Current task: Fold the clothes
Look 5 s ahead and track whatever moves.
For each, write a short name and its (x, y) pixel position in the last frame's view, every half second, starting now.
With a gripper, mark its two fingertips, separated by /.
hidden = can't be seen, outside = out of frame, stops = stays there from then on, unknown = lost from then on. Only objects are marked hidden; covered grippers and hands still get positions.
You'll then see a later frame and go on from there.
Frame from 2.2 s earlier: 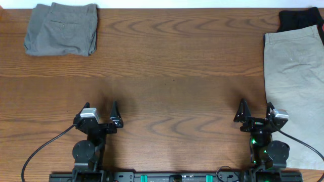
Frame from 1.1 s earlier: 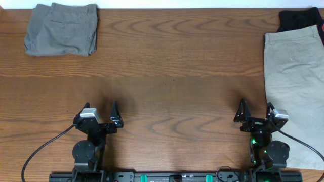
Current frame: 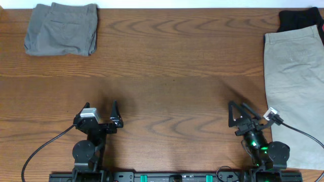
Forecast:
khaki shorts: (299, 98) (299, 98) (299, 98) (299, 98) (299, 98) (299, 98) (299, 98) (301, 98) (298, 97) (278, 92) (250, 90)
navy blue shorts: hidden hidden hidden hidden hidden hidden hidden hidden (297, 89) (290, 83) (273, 78)
robot's right gripper: (232, 102)/(243, 104) (223, 110)/(230, 105) (232, 90)/(254, 84) (250, 43)/(279, 46) (259, 43)/(286, 40) (263, 56)/(286, 55) (268, 58)/(278, 57) (276, 58)/(276, 58) (285, 49)/(285, 49) (268, 40)/(268, 40) (233, 34)/(233, 34)

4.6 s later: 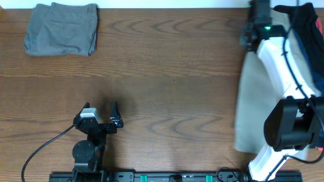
khaki shorts: (274, 91) (244, 90) (240, 91) (238, 91) (238, 91) (238, 91) (238, 91) (238, 91) (218, 93) (198, 95) (180, 98)
navy blue shorts: (289, 82) (269, 77) (268, 77) (267, 77) (267, 77) (267, 77) (267, 77) (267, 77) (254, 75) (241, 73) (233, 72)
robot's right gripper: (258, 35)/(258, 35) (232, 34)/(232, 34) (225, 36)/(227, 36) (221, 36)/(229, 36) (203, 49)/(213, 48) (200, 53)/(204, 52) (200, 56)/(205, 55) (203, 56)/(203, 56) (201, 41)/(201, 41) (161, 54)/(161, 54) (122, 83)/(122, 83)

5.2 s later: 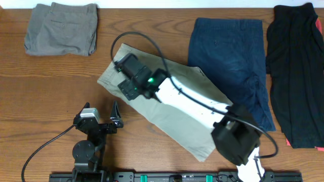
navy blue shorts: (232, 72) (232, 72) (231, 72) (231, 72) (238, 72) (254, 72) (267, 76) (280, 79) (285, 81) (286, 81) (294, 81)
robot's right gripper: (123, 89)/(136, 79) (209, 31)/(236, 32) (243, 49)/(266, 55) (245, 62)/(255, 64) (258, 57)/(258, 57) (304, 53)/(304, 53) outside (321, 58)/outside (296, 86)/(319, 100) (312, 93)/(312, 93) outside

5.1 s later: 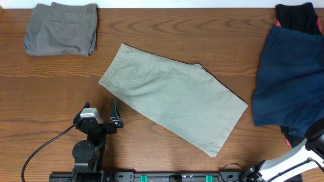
navy blue shorts: (295, 81) (292, 82) (292, 82) (292, 82) (295, 81) (299, 81) (306, 83) (304, 83) (302, 83) stops
robot's right gripper: outside outside (307, 74)/outside (311, 99)/outside (317, 114)/(318, 114) outside outside outside (262, 59)/(283, 65) (229, 78)/(247, 77) (228, 91)/(242, 89)

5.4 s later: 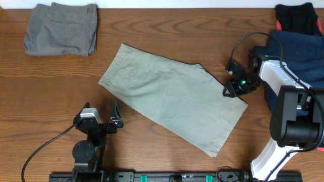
khaki shorts: (176, 98) (178, 93) (182, 80) (182, 78) (182, 77) (182, 77) (180, 79) (173, 87) (174, 88) stops
robot's right gripper: (224, 95)/(233, 92) (229, 86)/(229, 86) (230, 58)/(230, 58) (211, 33)/(233, 36) (175, 51)/(182, 49) (160, 73)/(160, 73) (155, 87)/(155, 87) (148, 100)/(148, 100) (143, 93)/(165, 87) (220, 67)/(248, 71) (251, 89)/(269, 97)

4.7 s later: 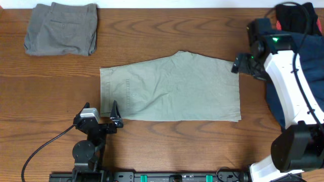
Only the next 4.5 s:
robot's left gripper: (90, 104)/(115, 102) (90, 104)/(115, 102) (90, 104)/(115, 102) (90, 104)/(115, 102) (90, 104)/(115, 102) (90, 104)/(115, 102) (90, 104)/(115, 102) (93, 104)/(117, 102) (113, 109)/(131, 108) (84, 95)/(112, 89)
robot's right gripper: (240, 70)/(266, 78) (262, 96)/(271, 101) (276, 100)/(276, 100) (301, 108)/(301, 108) outside (314, 65)/(323, 81) (286, 54)/(307, 71) (288, 55)/(309, 72) stops

